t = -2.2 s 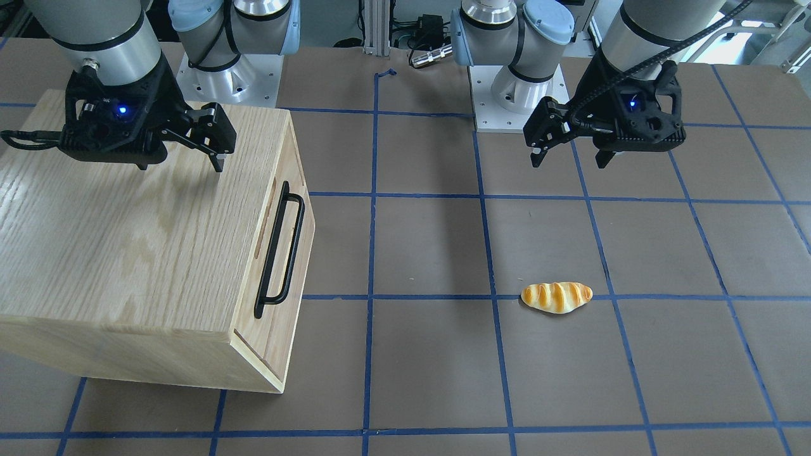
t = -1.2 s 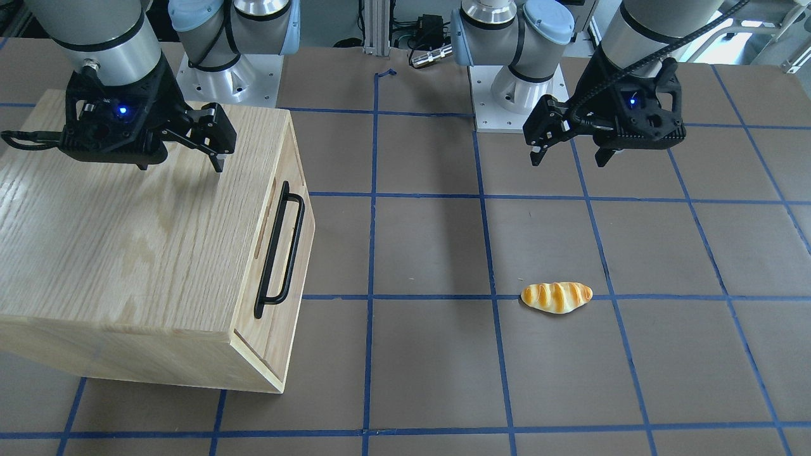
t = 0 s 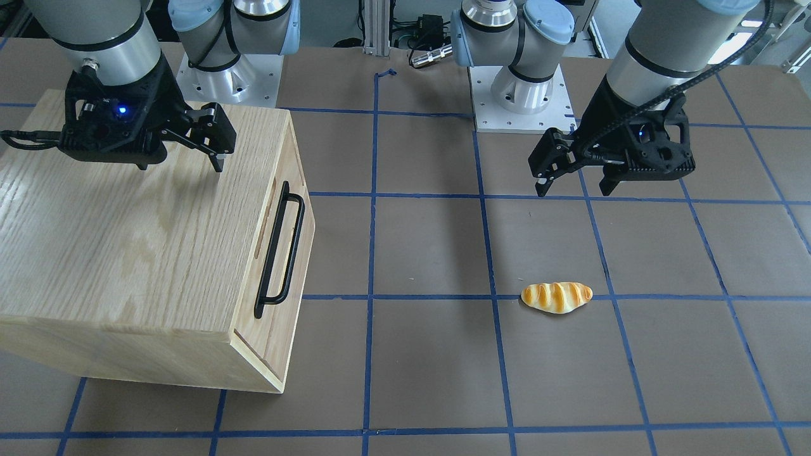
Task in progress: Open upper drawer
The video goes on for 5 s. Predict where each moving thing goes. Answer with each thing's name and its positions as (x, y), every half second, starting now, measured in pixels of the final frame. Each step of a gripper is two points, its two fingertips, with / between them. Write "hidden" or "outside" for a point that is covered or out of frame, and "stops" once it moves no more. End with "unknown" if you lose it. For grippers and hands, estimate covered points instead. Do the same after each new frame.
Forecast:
robot's left gripper: (599, 191)/(541, 192) (551, 216)/(494, 220) (482, 228)/(424, 231) (428, 237)/(370, 238) (382, 235)/(324, 235) (359, 233)/(301, 232) (352, 232)/(294, 230) (350, 235)/(293, 234) (346, 236)/(290, 235) (343, 239)/(286, 237) (342, 242)/(285, 240)

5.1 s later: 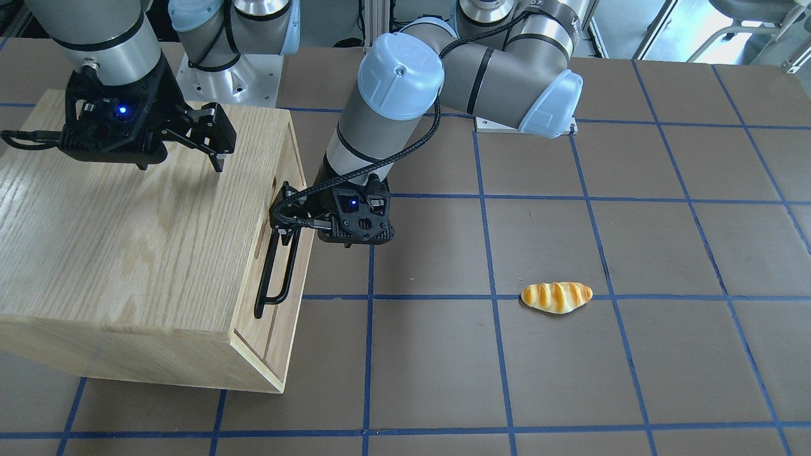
wooden upper drawer with black handle: (271, 246) (272, 246) (272, 246) (273, 246) (275, 246) (276, 246) (280, 246) (285, 246) (292, 247) (299, 247) (304, 247)
robot's left gripper: (342, 243)/(285, 241) (342, 248)/(286, 246) (349, 255)/(292, 254) (350, 254)/(294, 254) (349, 254)/(291, 252) (356, 259)/(298, 260) (363, 262)/(305, 263) (373, 266)/(315, 268) (383, 272)/(325, 273) (396, 276)/(339, 278) (407, 277)/(350, 279)

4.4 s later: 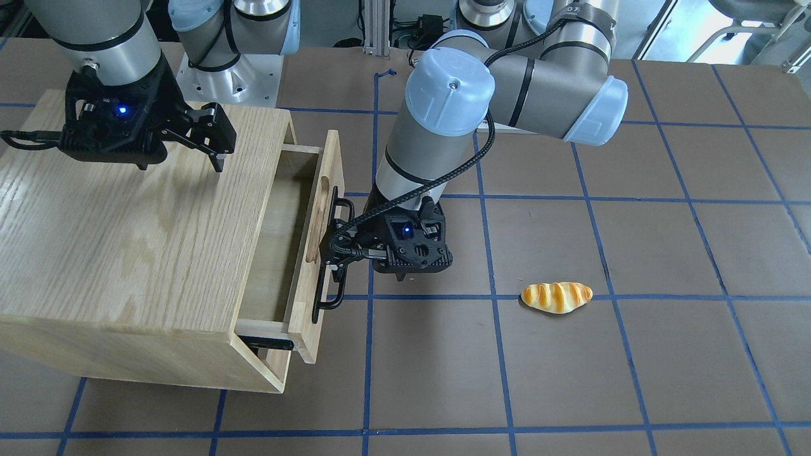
wooden upper drawer with black handle: (298, 247) (303, 247) (308, 247) (313, 247) (317, 248) stops
robot's left gripper: (394, 276)/(337, 278) (406, 276)/(348, 278) (413, 278)/(356, 280) (423, 282)/(366, 283) (442, 285)/(385, 286) (445, 283)/(389, 284) (446, 282)/(390, 283) (447, 282)/(390, 283) (453, 283)/(395, 284) (502, 271)/(444, 273) (583, 235)/(522, 238)

